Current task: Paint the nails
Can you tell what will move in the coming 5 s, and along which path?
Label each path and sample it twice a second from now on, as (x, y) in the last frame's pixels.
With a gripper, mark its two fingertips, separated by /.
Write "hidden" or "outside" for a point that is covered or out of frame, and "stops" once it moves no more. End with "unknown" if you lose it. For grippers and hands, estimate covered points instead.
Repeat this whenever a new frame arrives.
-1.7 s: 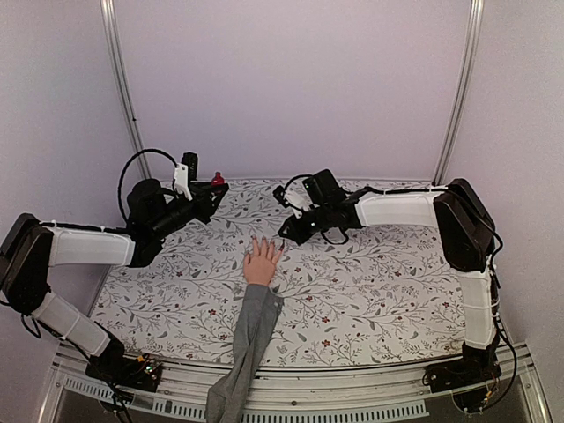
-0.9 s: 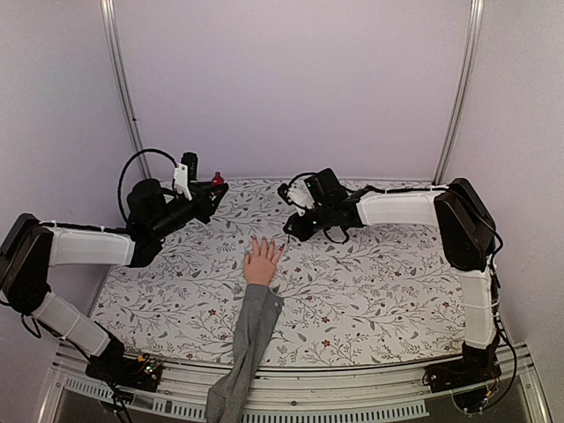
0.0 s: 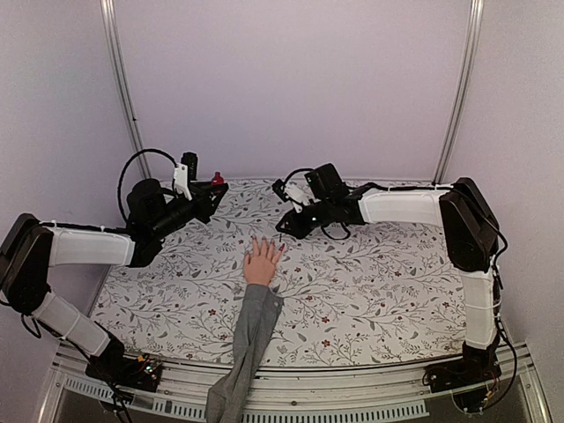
red nail polish bottle: (218, 181) (218, 181) (218, 181) (218, 180) (218, 180) (229, 185) (251, 200) (270, 234) (277, 243) stops
white nail polish cap with brush: (283, 224) (284, 229) (286, 229) (291, 221) (301, 204) (310, 188) (320, 178) (311, 193) (301, 205) (293, 213) (290, 217)
robot's left gripper: (221, 184)/(226, 186) (221, 184)/(226, 186) (221, 184)/(226, 186) (221, 184)/(226, 186) (221, 184)/(226, 186) (233, 186)/(237, 190) (258, 201)/(261, 207) (279, 236)/(281, 244) (286, 244)/(286, 253) stops
robot's right gripper: (279, 227)/(282, 225) (280, 233)/(282, 231) (281, 232)/(284, 230) (285, 230)/(288, 228) (297, 207)/(300, 204) (306, 185)/(309, 182) (316, 180)/(318, 177) (306, 199)/(307, 194) (296, 216)/(295, 210) (286, 222)/(286, 217) (283, 225)/(283, 220)

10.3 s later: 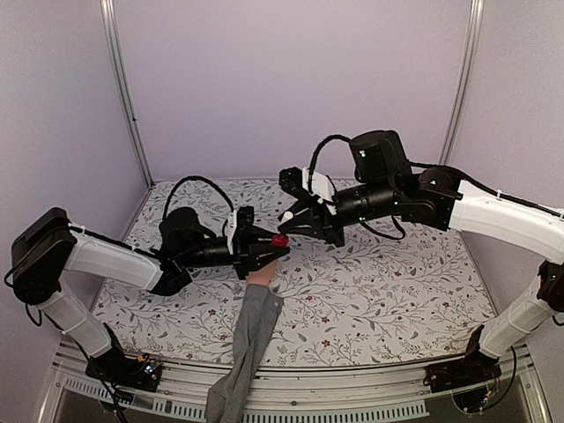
red nail polish bottle: (279, 241) (278, 240) (277, 240) (274, 237) (271, 231) (276, 238) (279, 242) (280, 237) (276, 222) (274, 215) (278, 229)
white nail polish cap with brush: (285, 222) (285, 224) (282, 226) (278, 224) (273, 219) (277, 225) (280, 228) (280, 223) (277, 208) (275, 201) (280, 216)
robot's left gripper: (287, 241)/(288, 249) (285, 239)/(286, 248) (284, 238)/(285, 247) (285, 240)/(285, 248) (280, 229)/(280, 237) (285, 240)/(284, 249) (288, 243)/(286, 252) (289, 240)/(288, 248) (283, 221)/(285, 228) (279, 213)/(283, 219) (283, 228)/(284, 235)
robot's right gripper: (280, 228)/(280, 223) (279, 230)/(280, 224) (277, 231)/(278, 225) (275, 234)/(275, 228) (277, 244)/(279, 219) (289, 231)/(289, 201) (280, 230)/(278, 211) (278, 225)/(277, 221) (275, 205)/(276, 201) (273, 204)/(278, 196) (284, 224)/(289, 202)

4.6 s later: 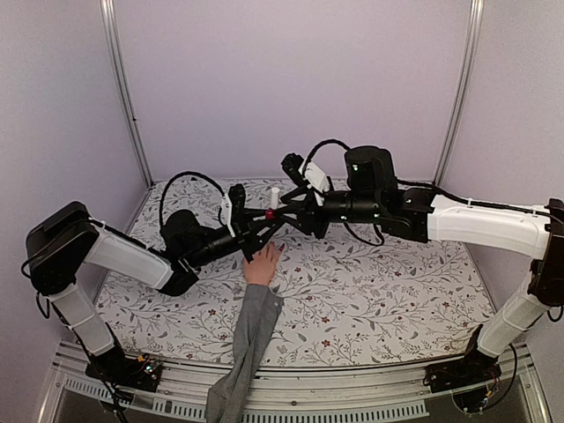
red nail polish bottle: (273, 214) (280, 234) (281, 231) (282, 227) (284, 218) (286, 200) (288, 201) (290, 206) (288, 218) (291, 236) (292, 239)
white nail polish cap with brush: (274, 200) (283, 222) (284, 218) (284, 214) (286, 205) (289, 186) (292, 186) (297, 191) (293, 204) (297, 222) (297, 224)
robot's left gripper: (279, 213)/(282, 219) (288, 235)/(287, 243) (291, 247)/(289, 254) (292, 246)/(290, 254) (291, 214)/(294, 221) (291, 197)/(297, 203) (290, 196)/(297, 201) (296, 203)/(302, 209) (295, 213)/(297, 221) (301, 239)/(300, 248) (301, 244)/(298, 252)
robot's right gripper: (275, 212)/(283, 199) (285, 228)/(287, 207) (284, 239)/(281, 224) (282, 230)/(281, 224) (280, 198)/(281, 193) (283, 181)/(286, 178) (286, 179)/(290, 177) (286, 197)/(297, 188) (289, 217)/(296, 195) (290, 224)/(288, 202) (286, 237)/(284, 225)

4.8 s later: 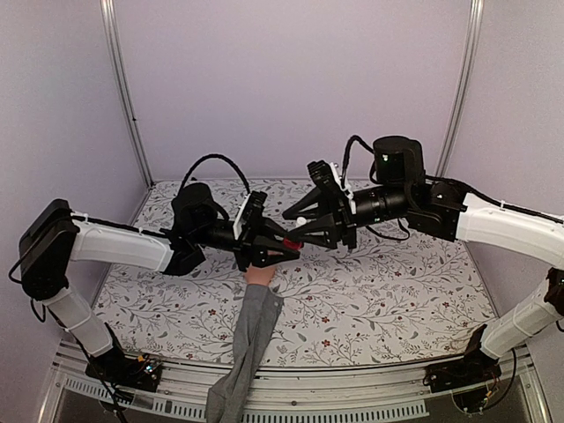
red nail polish bottle: (293, 242) (291, 235) (288, 225) (285, 207) (287, 201) (287, 205) (284, 212) (292, 224) (300, 235) (297, 218) (294, 203)
white nail polish cap with brush: (299, 228) (295, 220) (292, 210) (288, 192) (290, 186) (291, 189) (287, 199) (295, 211) (303, 222) (300, 203) (297, 188)
robot's left gripper: (301, 245)/(298, 253) (302, 241)/(299, 249) (296, 224)/(297, 231) (291, 205)/(295, 210) (290, 198)/(296, 203) (292, 201)/(298, 207) (291, 213)/(294, 221) (308, 233)/(307, 241) (308, 236)/(307, 244) (303, 214)/(306, 221) (299, 201)/(305, 206)
robot's right gripper: (287, 236)/(284, 217) (286, 231)/(285, 225) (280, 213)/(281, 208) (275, 191)/(278, 187) (278, 185)/(281, 181) (275, 200)/(286, 184) (296, 214)/(300, 187) (298, 226)/(296, 209) (293, 221)/(293, 215) (286, 196)/(288, 191) (286, 180)/(289, 177)

